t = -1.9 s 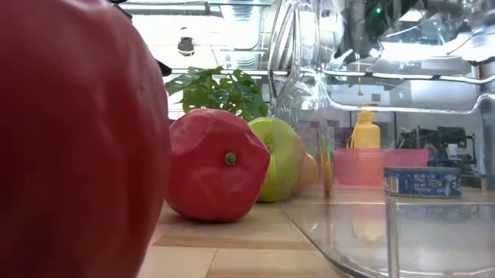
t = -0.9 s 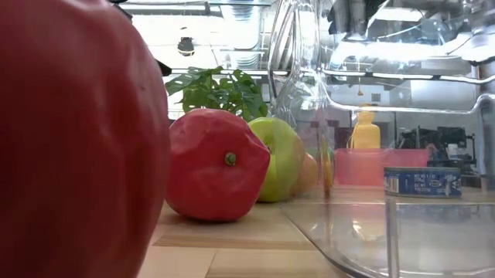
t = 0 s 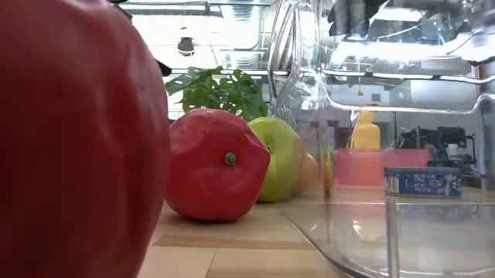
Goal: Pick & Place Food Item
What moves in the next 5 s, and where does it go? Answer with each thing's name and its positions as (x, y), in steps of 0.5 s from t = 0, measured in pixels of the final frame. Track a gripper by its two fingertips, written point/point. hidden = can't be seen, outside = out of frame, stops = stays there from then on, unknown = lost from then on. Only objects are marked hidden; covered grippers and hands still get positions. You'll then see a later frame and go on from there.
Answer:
robot's right gripper: (317, 23)/(319, 35) (320, 27)/(322, 40) (332, 54)/(338, 67) (322, 49)/(328, 62) (323, 50)/(328, 62) (323, 50)/(328, 62) (324, 51)/(329, 63) (333, 59)/(338, 71) (331, 56)/(336, 68) stops

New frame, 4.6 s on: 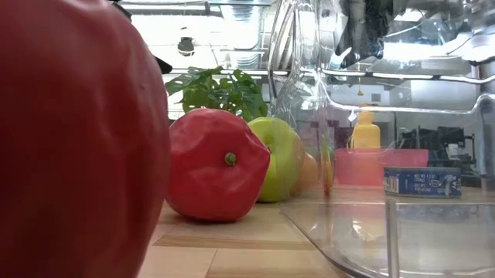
robot's right gripper: (330, 56)/(335, 68) (328, 54)/(336, 70) (326, 50)/(335, 71) (327, 49)/(335, 71) (326, 49)/(336, 71) (327, 46)/(338, 71) (343, 45)/(356, 74) (313, 11)/(328, 50) outside/(317, 38) (321, 28)/(339, 63) (329, 43)/(349, 73)

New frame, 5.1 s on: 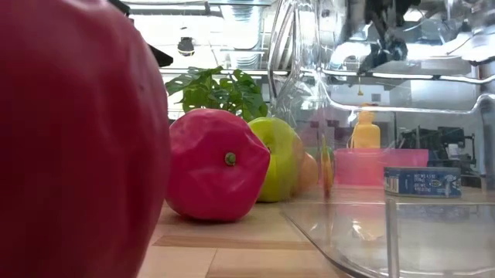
robot's right gripper: (335, 48)/(355, 76) (343, 100)/(367, 114) (342, 126)/(367, 137) (292, 87)/(309, 111) (266, 58)/(270, 79) (263, 114)/(262, 119) (261, 132)/(261, 133) (257, 153)/(257, 152) stops

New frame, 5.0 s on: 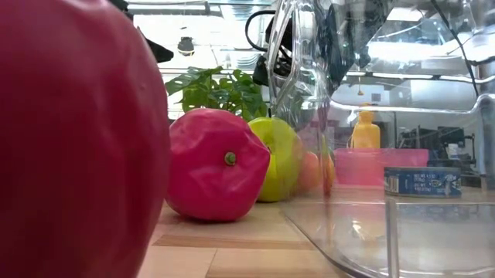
robot's right gripper: (255, 151)/(256, 150) (247, 144)/(250, 144) (247, 144)/(250, 144) (247, 144)/(250, 144) (246, 143)/(251, 145) (246, 142)/(251, 145) (246, 142)/(251, 145) (246, 142)/(251, 145) (257, 152)/(261, 153) (259, 153)/(262, 154) (261, 154)/(261, 154)

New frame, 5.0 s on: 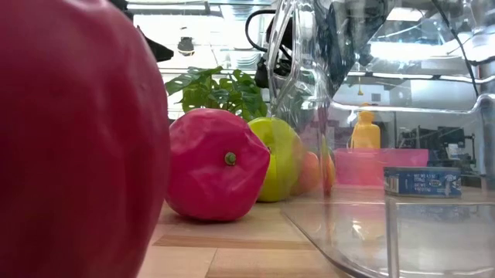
yellow star fruit: hidden (275, 124) (272, 74) (269, 24) (259, 26) (224, 19) (213, 15) (197, 14) (183, 16) stops
robot's left gripper: (171, 53)/(173, 50) (171, 52)/(173, 50) (171, 48)/(173, 46) (171, 49)/(173, 46) (171, 48)/(173, 45) (173, 41)/(174, 38) (175, 32)/(174, 24) (175, 23)/(172, 9) (175, 22)/(172, 9) (178, 20)/(175, 11) (181, 18)/(181, 14)
robot's right gripper: (261, 154)/(261, 154) (278, 117)/(278, 117) (257, 40)/(257, 40) (273, 14)/(273, 14) (264, 26)/(264, 26) (233, 5)/(233, 6) (224, 9)/(224, 9) (210, 4)/(211, 4) (196, 5)/(196, 6) (194, 10)/(195, 11) (195, 12)/(196, 13)

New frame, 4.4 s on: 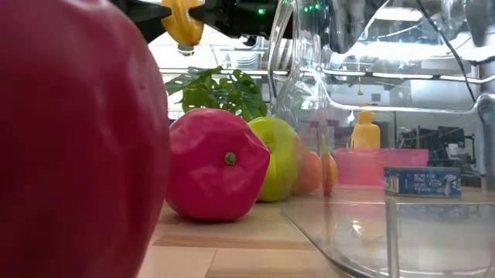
yellow star fruit: (183, 19) (184, 18) (184, 17) (184, 18) (185, 19) (185, 20) (185, 19) (186, 24) (186, 36) (186, 44) hidden
robot's left gripper: (176, 20)/(173, 9) (183, 21)/(182, 16) (179, 14)/(178, 10) (179, 14)/(178, 11) (179, 15)/(179, 14) (179, 15)/(179, 14) (179, 14)/(179, 14) (180, 22)/(180, 22) (180, 32)/(180, 32) (179, 41)/(179, 41) (149, 76)/(149, 76)
robot's right gripper: (194, 10)/(195, 11) (195, 11)/(195, 12) (194, 12)/(195, 13) (194, 13)/(195, 14) (193, 13)/(196, 15) (192, 13)/(197, 16) (189, 7)/(204, 19) (209, 2)/(223, 12) outside (262, 46)/(262, 46) (263, 47)/(263, 47)

